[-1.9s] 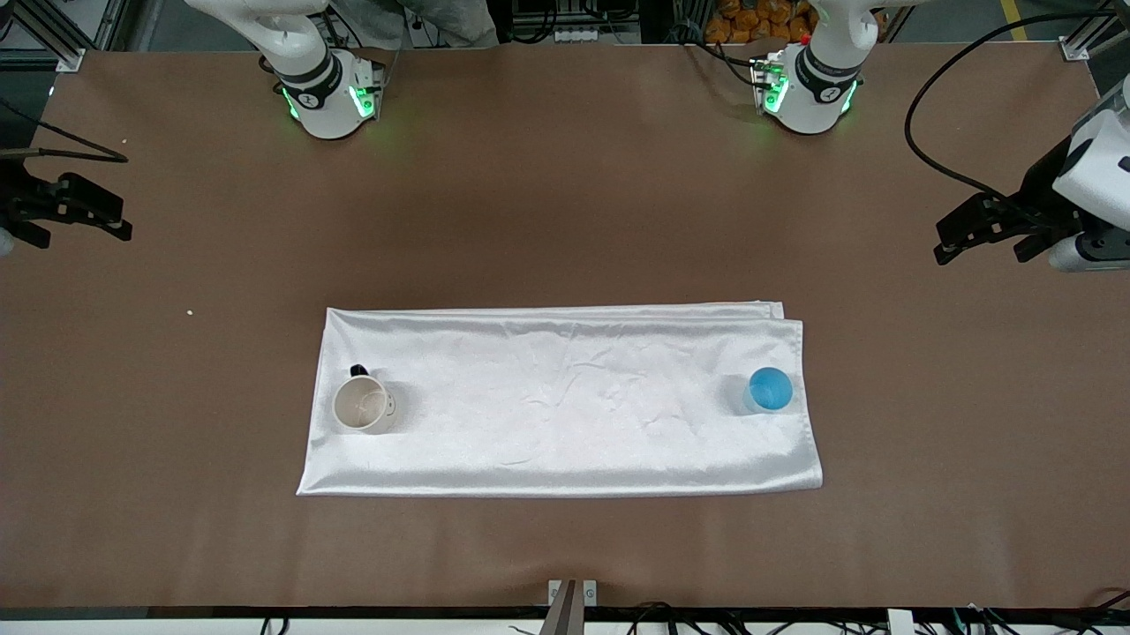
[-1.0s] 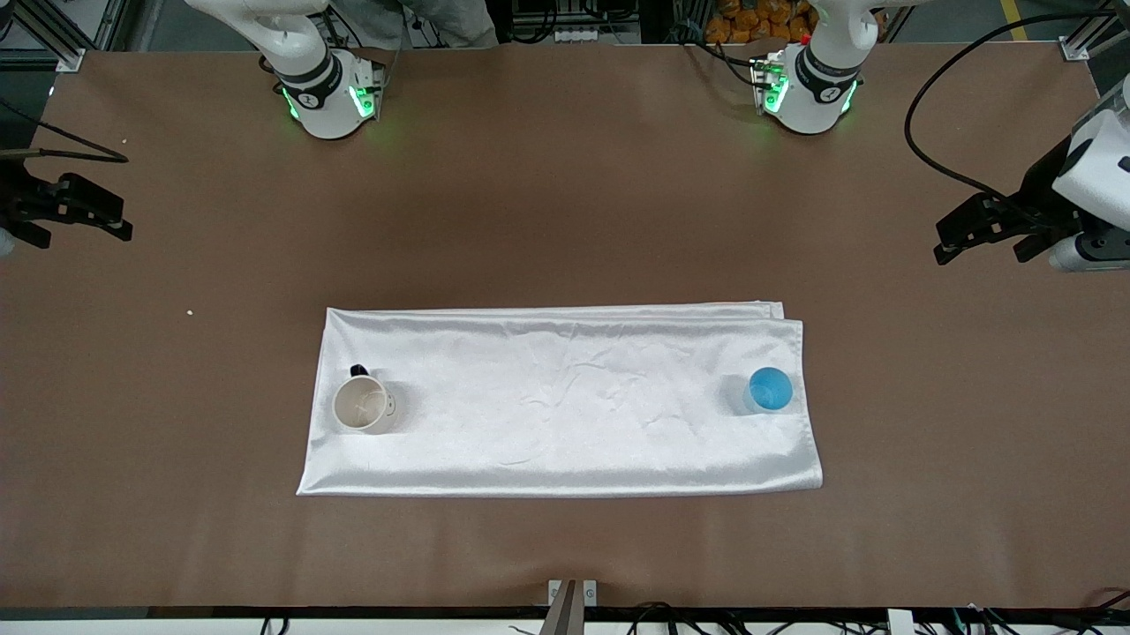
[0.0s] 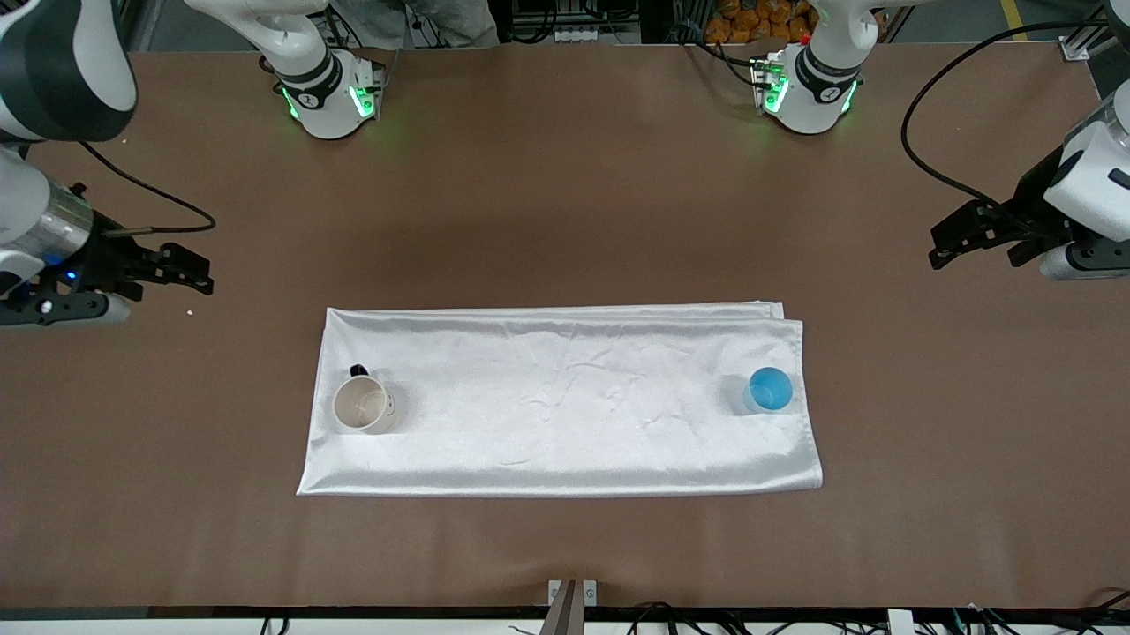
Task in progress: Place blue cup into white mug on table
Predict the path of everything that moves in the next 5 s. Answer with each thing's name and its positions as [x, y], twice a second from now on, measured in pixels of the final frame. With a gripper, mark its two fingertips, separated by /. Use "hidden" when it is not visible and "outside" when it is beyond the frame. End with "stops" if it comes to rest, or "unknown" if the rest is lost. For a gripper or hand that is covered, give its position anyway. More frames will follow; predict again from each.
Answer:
robot's left gripper: [935, 264]/[1008, 260] [918, 275]/[988, 273] [897, 305]/[965, 303] [853, 350]/[886, 350] [817, 380]/[834, 380] [779, 404]/[821, 403] [768, 410]/[806, 408] [759, 409]/[795, 406] [765, 405]/[804, 402] [760, 387]/[796, 384] [768, 386]/[785, 384]
robot's right gripper: [143, 293]/[208, 288] [202, 324]/[262, 315] [256, 352]/[312, 339] [299, 359]/[350, 343] [313, 370]/[361, 352] [326, 378]/[373, 359] [330, 387]/[375, 368] [337, 395]/[362, 384] [348, 392]/[353, 390] [356, 386]/[360, 385] [378, 366]/[383, 366]

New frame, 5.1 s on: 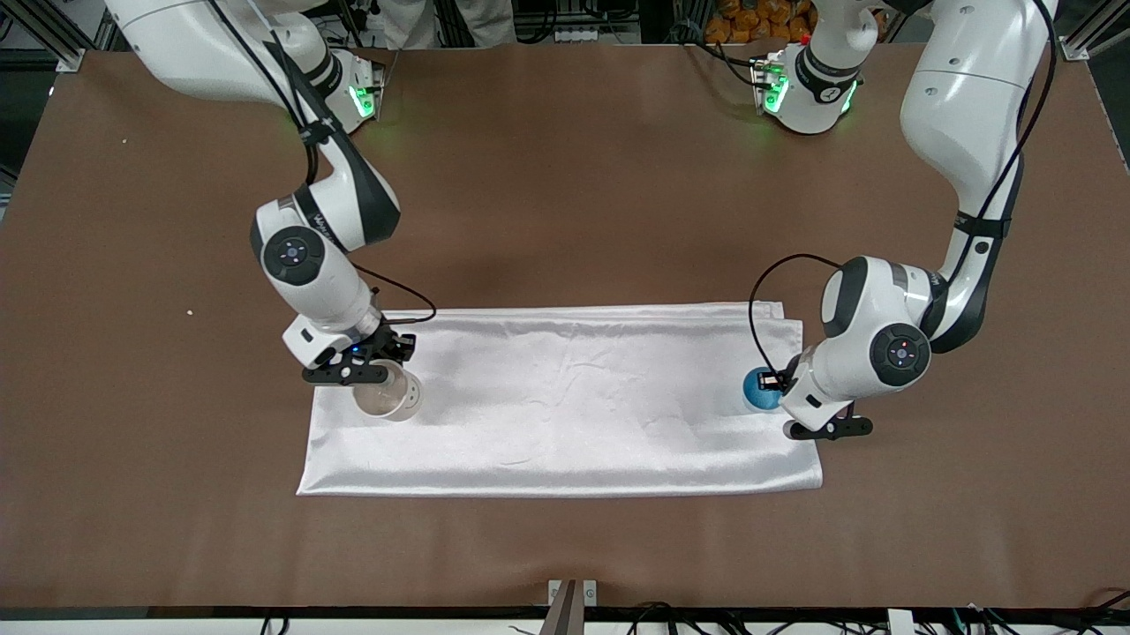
white mug: [387, 393] [456, 357] [514, 314] [545, 277] [558, 256] [561, 253] stops
blue cup: [761, 390] [760, 390] [765, 393] [775, 378] [779, 365] [769, 357] [759, 349] [749, 341] [703, 313] [679, 296] [636, 267]
robot's left gripper: [769, 385]/[784, 384] [776, 387]/[778, 387] [784, 393]/[786, 393] [794, 376]/[796, 376] [799, 363]/[801, 362] [793, 355]/[795, 355] [794, 353]/[796, 353] [769, 339]/[771, 338] [725, 308]/[727, 308] [698, 290]/[701, 289] [664, 264]/[666, 264]
robot's right gripper: [388, 362]/[392, 362] [456, 330]/[461, 331] [517, 285]/[521, 286] [547, 250]/[551, 251] [559, 232]/[563, 233] [565, 225]/[569, 226] [555, 217]/[583, 228] [557, 192]/[599, 211] [516, 234]/[560, 254] [393, 317]/[443, 335] [250, 366]/[305, 372]

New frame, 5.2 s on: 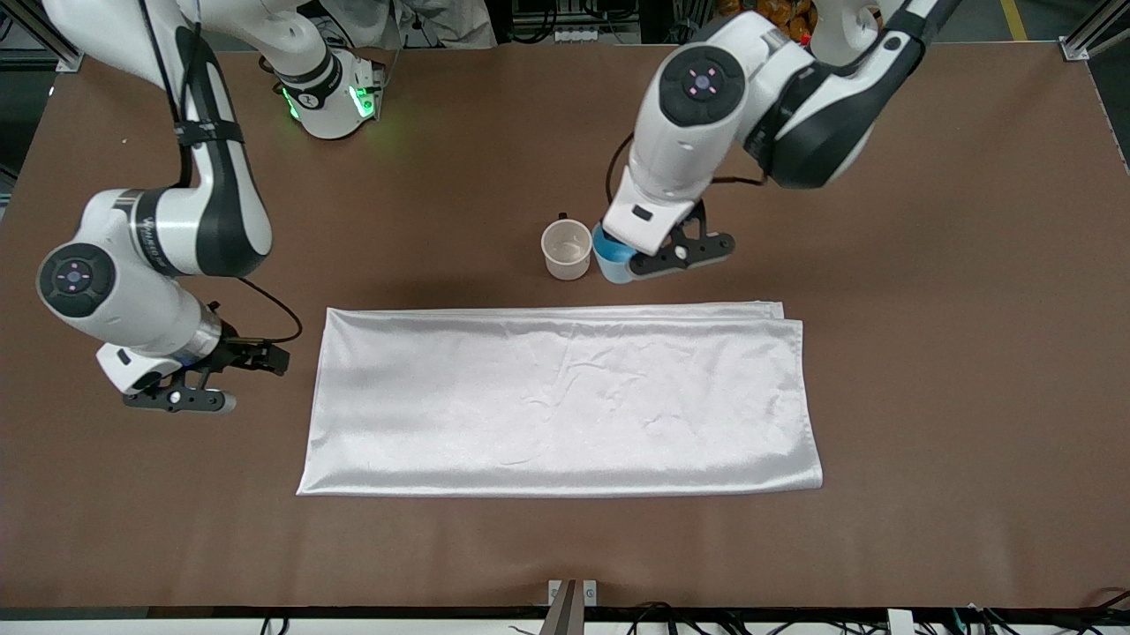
blue cup: [616, 254] [587, 224] [564, 205] [565, 222] [566, 229] [566, 235] [567, 242] hidden hidden hidden hidden
robot's left gripper: [639, 243]/[641, 242] [602, 196]/[604, 196] [583, 194]/[585, 194] [577, 204]/[579, 204] [573, 206]/[575, 206] [576, 219]/[577, 218] [576, 226]/[577, 225] [572, 229]/[573, 229] stops
robot's right gripper: [222, 366]/[278, 369] [173, 332]/[232, 334] [133, 297]/[194, 297] [122, 277]/[186, 275] [124, 275]/[191, 271] [128, 264]/[196, 260] [106, 246]/[177, 241] stops

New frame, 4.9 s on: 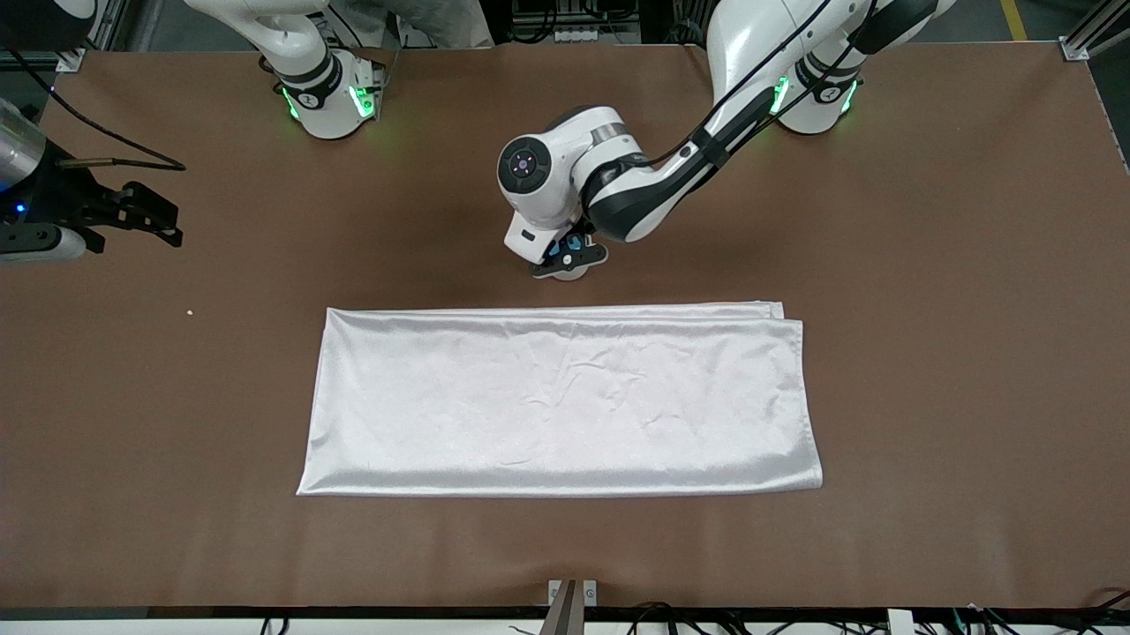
robot's left gripper: [571, 238]/[579, 236] [564, 232]/[586, 226] [596, 233]/[621, 226] [681, 241]/[711, 234] [784, 244]/[818, 240] [916, 255]/[954, 256] [1013, 258]/[1056, 260] [986, 252]/[1030, 255] [968, 240]/[1013, 241] [997, 244]/[1042, 243] [1023, 244]/[1076, 242]

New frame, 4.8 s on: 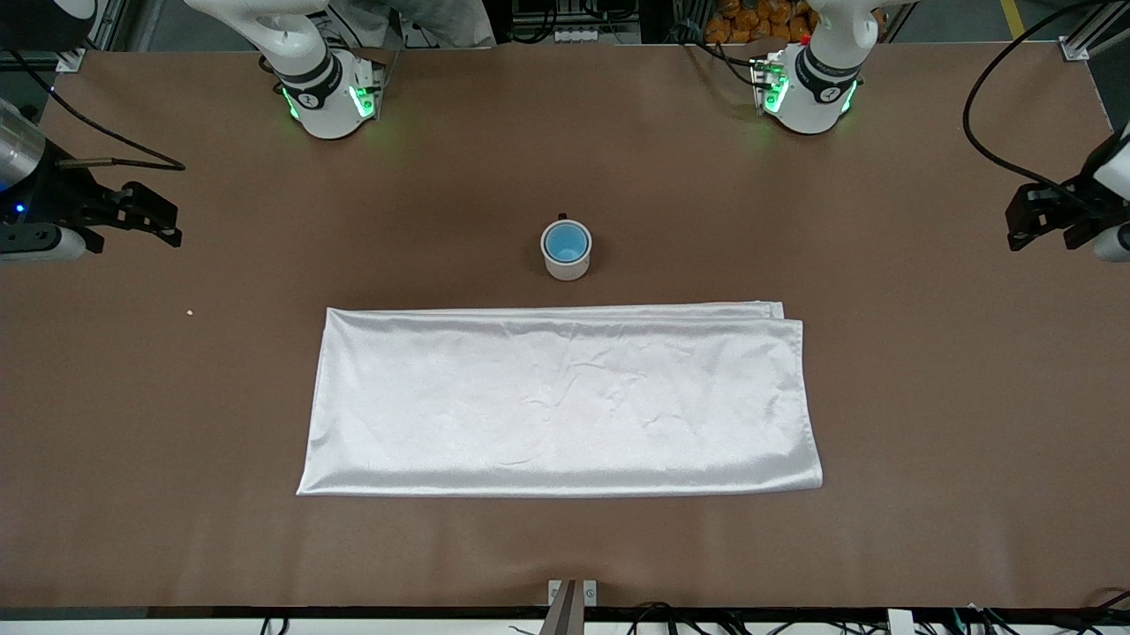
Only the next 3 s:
robot's left gripper: [1013, 244]/[1065, 242] [1019, 244]/[1074, 242] [1009, 241]/[1098, 236] [992, 243]/[1072, 243] stops

